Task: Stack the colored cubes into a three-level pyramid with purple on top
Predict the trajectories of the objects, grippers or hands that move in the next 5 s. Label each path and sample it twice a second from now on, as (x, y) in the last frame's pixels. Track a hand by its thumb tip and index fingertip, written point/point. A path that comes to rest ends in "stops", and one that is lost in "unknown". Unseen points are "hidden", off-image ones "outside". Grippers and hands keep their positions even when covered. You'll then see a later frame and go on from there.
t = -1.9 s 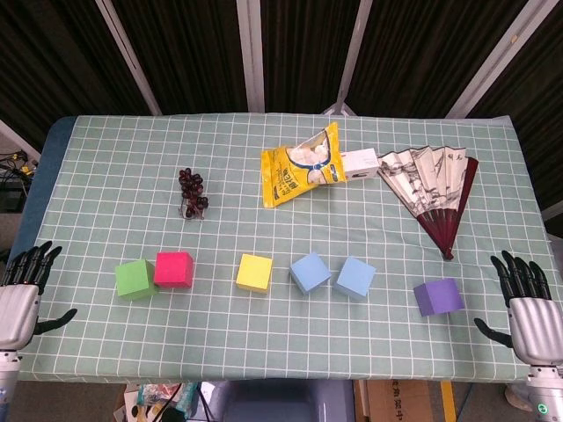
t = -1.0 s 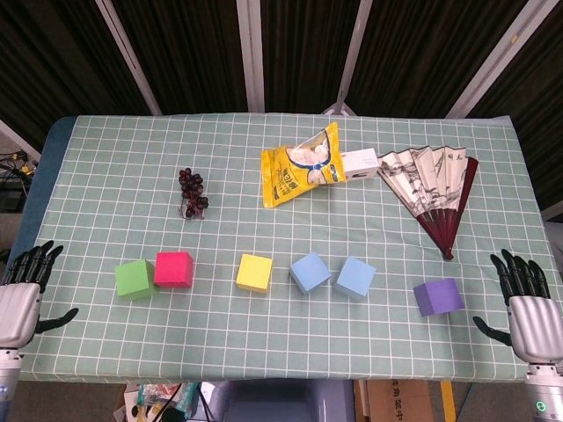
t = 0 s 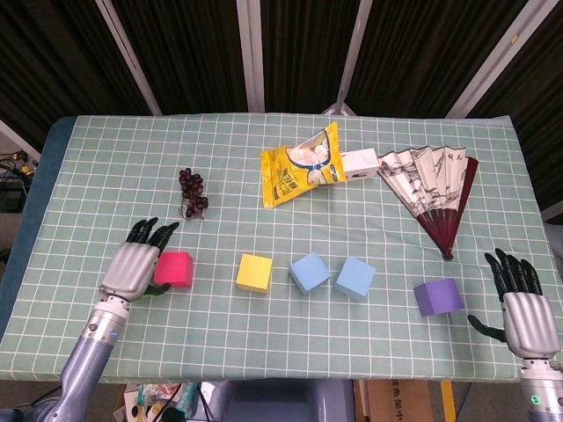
yellow cube: (254, 273) (254, 273) (254, 273) (258, 269) (265, 255) (269, 244) (271, 239) stops
left robot hand: (170, 285)/(178, 224) (210, 287)/(226, 230) (238, 289)/(258, 234) (255, 286)/(274, 234) (264, 273)/(283, 222) (268, 260)/(287, 211) (270, 254)/(289, 207) (267, 254)/(287, 202) (221, 256)/(234, 197) (164, 266)/(164, 202) (149, 261)/(142, 194)
right robot hand: (468, 316)/(486, 254) (471, 315)/(490, 253) (471, 316)/(492, 253) (470, 318)/(491, 255) (469, 318)/(491, 256) (469, 318)/(491, 256) (468, 317)/(490, 256) (467, 318)/(489, 256) (471, 315)/(495, 253) (453, 302)/(473, 238) (372, 288)/(369, 222)

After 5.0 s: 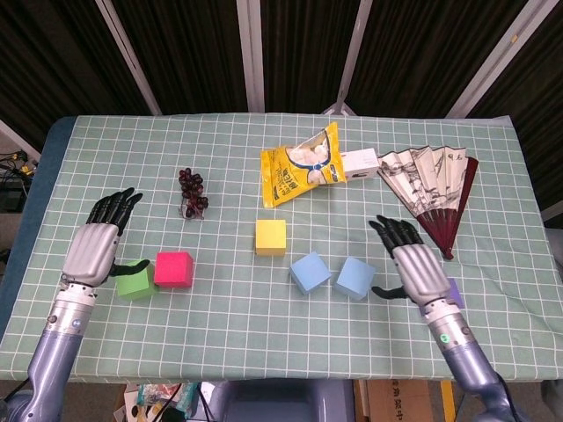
light blue cube: (310, 273) (310, 273) (310, 273) (310, 275) (312, 274) (322, 255) (322, 242) (316, 240) (310, 239) stops
left robot hand: (149, 261)/(142, 194) (142, 255)/(131, 187) (141, 254)/(129, 185) (142, 251)/(128, 184) (142, 251)/(127, 183) (141, 251)/(126, 182) (139, 250)/(124, 182) stops
right robot hand: (372, 288)/(369, 222) (311, 305)/(300, 244) (309, 299)/(301, 239) (308, 297)/(300, 238) (309, 292)/(305, 233) (316, 271)/(321, 212) (314, 258)/(322, 200) (308, 255)/(316, 197) (301, 254)/(310, 198) stops

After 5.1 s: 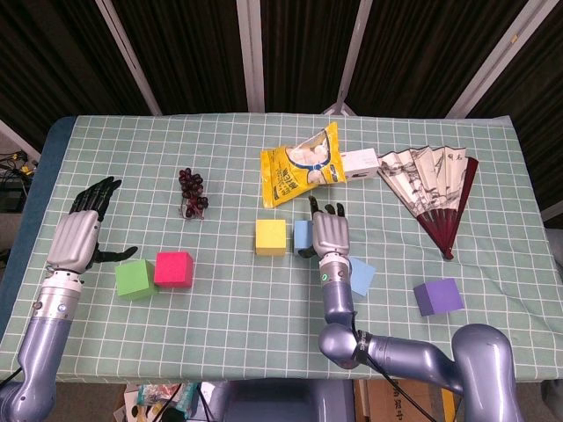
right robot hand: (298, 252)/(311, 196) (295, 252)/(307, 197) (293, 252)/(305, 198) (291, 252)/(303, 197) (290, 252)/(302, 197) (289, 254)/(299, 200) (287, 255)/(296, 200) (294, 264)/(302, 207) (308, 273)/(315, 214) (323, 284)/(331, 225) (348, 287)/(359, 229)

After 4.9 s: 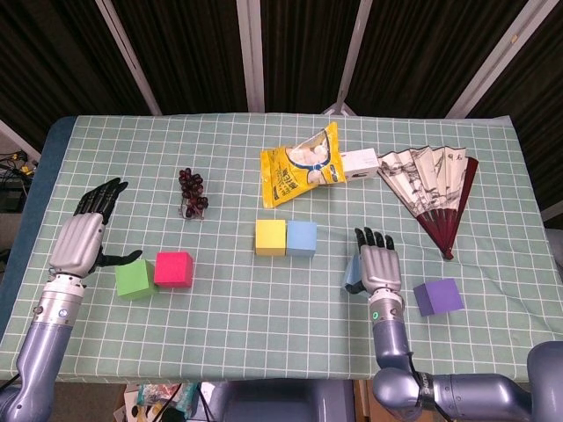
light blue cube: (362, 275) (367, 271) (371, 267) (368, 259) (359, 249) (358, 249) (355, 246) (351, 244) (340, 237) (335, 237) (333, 237)
right robot hand: (346, 287)/(356, 229) (358, 287)/(368, 230) (370, 284)/(378, 231) (373, 274)/(379, 228) (364, 262)/(369, 216) (363, 263)/(369, 219) (362, 260)/(366, 221) (357, 258)/(362, 222) (347, 251)/(351, 216) (341, 251)/(344, 216) (337, 252)/(342, 217)

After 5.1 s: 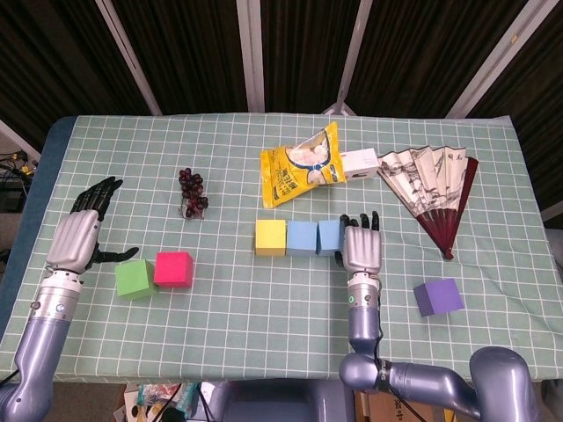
right robot hand: (337, 252)/(341, 217) (337, 254)/(341, 218) (335, 255)/(340, 218) (334, 254)/(339, 217) (334, 254)/(339, 218) (334, 254)/(339, 216) (333, 256)/(340, 210) (336, 262)/(340, 215) (340, 268)/(345, 221) (334, 271)/(339, 225) (332, 271)/(337, 225)

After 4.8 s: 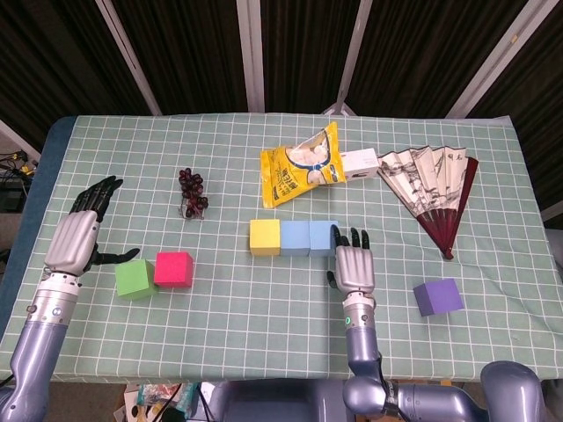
left robot hand: (138, 250)/(122, 180) (139, 251)/(123, 182) (139, 255)/(127, 187) (135, 254)/(119, 188) (122, 264)/(108, 199) (125, 268)/(113, 204) (128, 271)/(117, 207) (129, 278)/(121, 215) (146, 284)/(142, 222) (165, 288)/(165, 228) (172, 290)/(173, 230)
right robot hand: (329, 272)/(333, 226) (339, 269)/(343, 222) (383, 267)/(391, 218) (422, 277)/(437, 225) (421, 290)/(432, 237) (421, 292)/(431, 239) (421, 296)/(429, 242) (417, 302)/(423, 249) stops

